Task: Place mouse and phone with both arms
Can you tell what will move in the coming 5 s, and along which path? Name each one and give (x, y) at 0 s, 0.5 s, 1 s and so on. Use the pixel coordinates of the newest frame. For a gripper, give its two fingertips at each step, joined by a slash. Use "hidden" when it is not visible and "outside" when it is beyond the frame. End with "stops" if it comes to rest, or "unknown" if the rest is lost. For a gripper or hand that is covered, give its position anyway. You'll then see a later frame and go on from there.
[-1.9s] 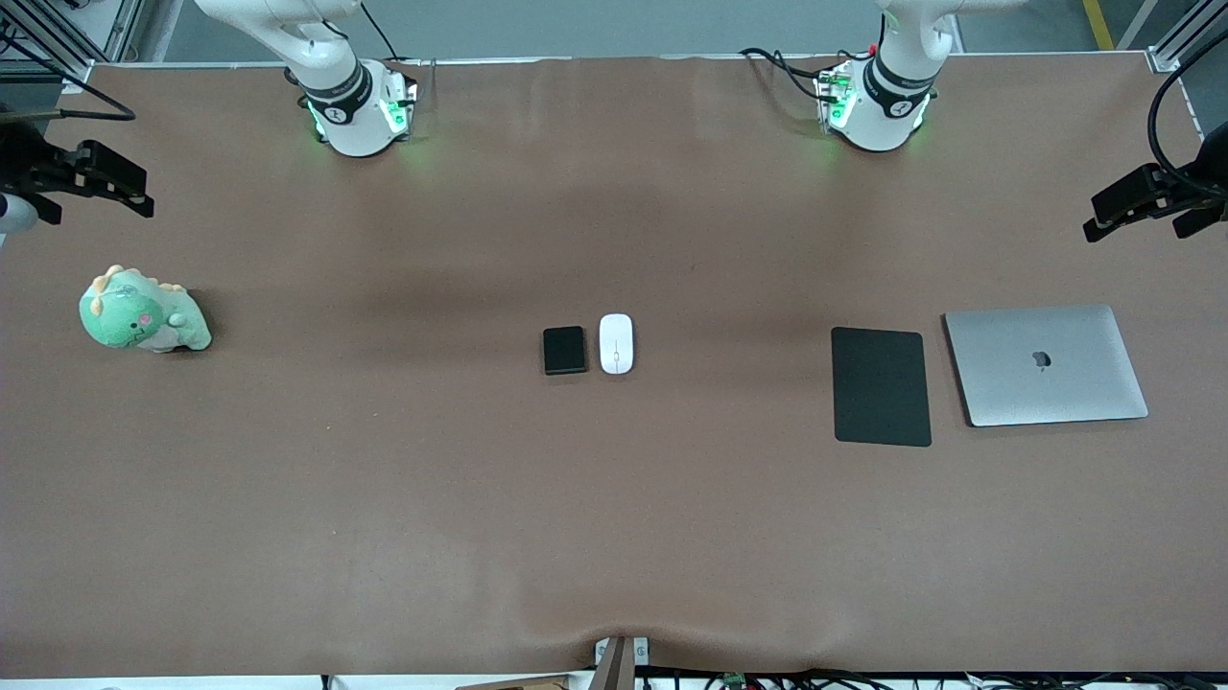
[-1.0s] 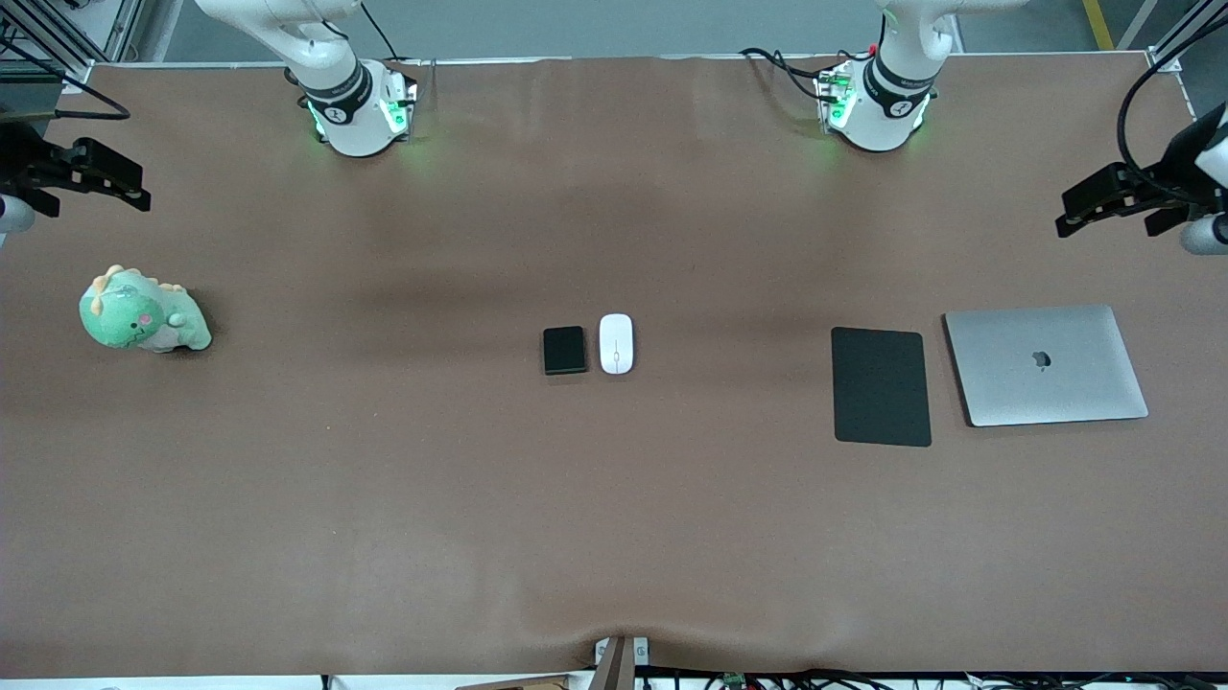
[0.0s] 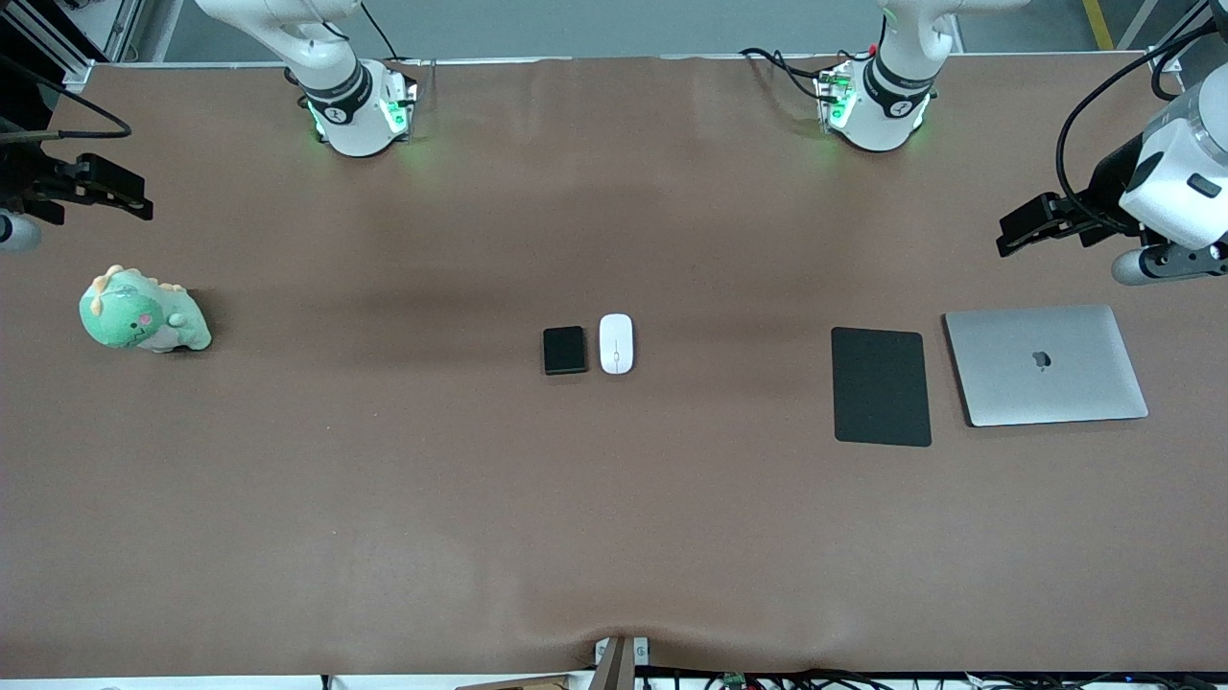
robot's left gripper: (1003, 250)/(1078, 240) (964, 254)/(1041, 249) (822, 260)/(896, 262) (705, 282)/(772, 286) (634, 308)/(693, 312) (609, 329)/(663, 335) (596, 328)/(647, 335) (596, 336)/(645, 342) (597, 335)/(645, 340) (596, 337)/(643, 342) (603, 342)/(634, 345)

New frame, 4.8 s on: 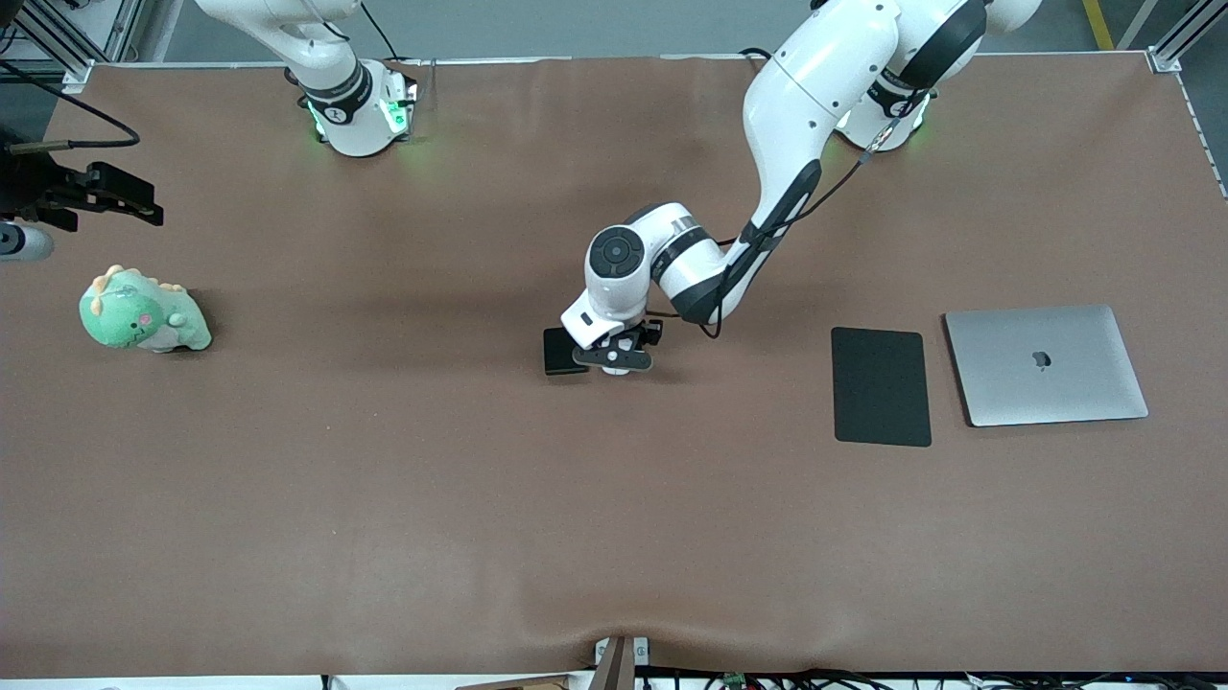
white computer mouse: (616, 345) (614, 349) (666, 374) (737, 392) (851, 393) (896, 388) stops
robot's left gripper: (601, 340)/(638, 344) (602, 344)/(633, 348) (621, 369)/(656, 369) (708, 399)/(745, 391) (834, 398)/(873, 394) (882, 389)/(919, 390) (854, 382)/(887, 383) (874, 387)/(907, 388) (868, 387)/(906, 389) (865, 391)/(915, 394) (887, 388)/(943, 390)
robot's right gripper: (80, 223)/(159, 218) (84, 225)/(163, 219) (106, 240)/(181, 233) (186, 273)/(254, 260) (256, 311)/(320, 299) (347, 336)/(407, 332) (431, 353)/(486, 351) (492, 367)/(544, 366) (534, 356)/(583, 353) (536, 353)/(584, 350) (542, 350)/(586, 346)

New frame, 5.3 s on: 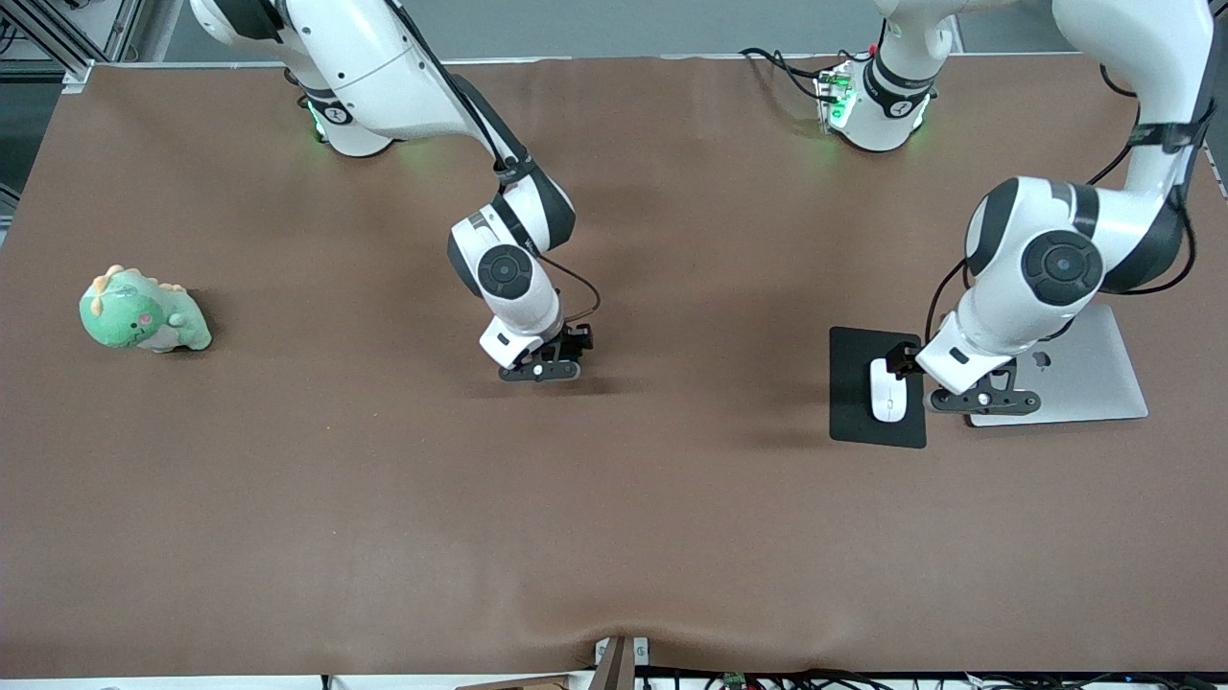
small black phone: (560, 349) (495, 358) (409, 356) (341, 341) (312, 331) (299, 323) stops
robot's left gripper: (901, 376)/(962, 377) (934, 338)/(1006, 336) (963, 285)/(1043, 280) (1034, 229)/(1119, 224) (1034, 206)/(1121, 203) (1026, 206)/(1114, 204) (1010, 213)/(1096, 213) (1012, 213)/(1098, 213) (1003, 211)/(1090, 212) stops
robot's right gripper: (540, 352)/(579, 350) (479, 353)/(521, 357) (389, 346)/(431, 350) (319, 331)/(359, 336) (289, 326)/(328, 329) (283, 317)/(321, 320) (277, 317)/(314, 319) (264, 320)/(310, 321) (210, 311)/(263, 310) (173, 313)/(232, 310) (121, 278)/(190, 271)

